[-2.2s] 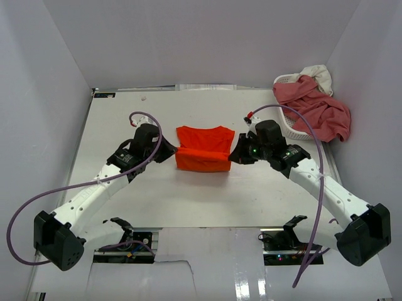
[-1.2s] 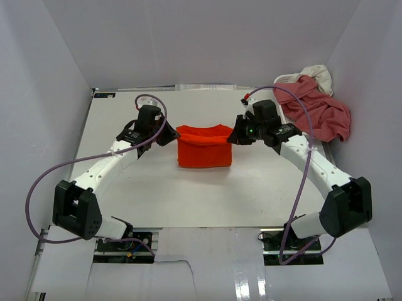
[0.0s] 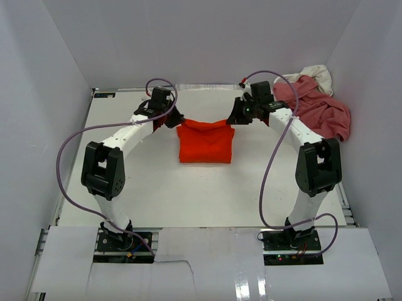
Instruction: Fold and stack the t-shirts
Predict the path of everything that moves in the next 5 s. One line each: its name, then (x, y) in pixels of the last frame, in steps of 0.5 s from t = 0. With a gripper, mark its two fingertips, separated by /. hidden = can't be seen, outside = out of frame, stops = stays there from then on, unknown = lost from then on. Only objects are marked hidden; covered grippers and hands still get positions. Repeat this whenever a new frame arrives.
robot's left gripper: (184, 120)/(184, 120) (181, 120)/(181, 120) (176, 122)/(189, 110) (181, 116)/(196, 107) (195, 129)/(207, 122) (193, 126)/(204, 118) (193, 125)/(203, 118) (185, 114)/(198, 106) (189, 130)/(199, 127) (203, 136)/(220, 135) (197, 141)/(215, 141)
robot's right gripper: (227, 122)/(227, 122) (224, 117)/(224, 117) (224, 112)/(229, 113) (223, 109)/(229, 110) (211, 137)/(211, 137) (202, 143)/(202, 143) (203, 146)/(203, 146) (205, 122)/(206, 123) (222, 130)/(224, 131) (236, 138)/(239, 138) (240, 139)/(243, 139)

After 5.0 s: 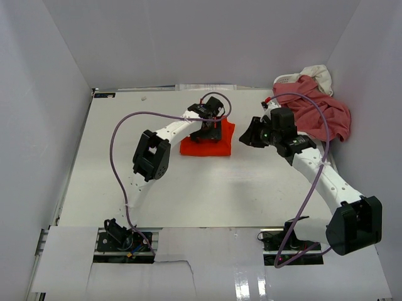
orange-red t-shirt: (207, 136) (181, 124) (159, 119) (140, 116) (135, 115) (135, 115) (131, 114) (123, 112) (117, 110) (111, 109) (111, 109)
robot's left gripper: (197, 141)/(215, 141) (169, 127)/(187, 125) (141, 120)/(159, 119) (124, 97)/(142, 94) (155, 106)/(171, 102) (158, 120)/(174, 116) (153, 123)/(169, 120) (140, 119)/(156, 115) (134, 114)/(151, 111) (129, 113)/(146, 110) (136, 105)/(156, 101)
robot's right gripper: (240, 139)/(243, 139) (239, 141)/(242, 141) (240, 140)/(243, 140) (239, 149)/(242, 149) (238, 149)/(241, 149) (238, 148)/(242, 148) (239, 148)/(242, 148) (239, 151)/(243, 151) stops

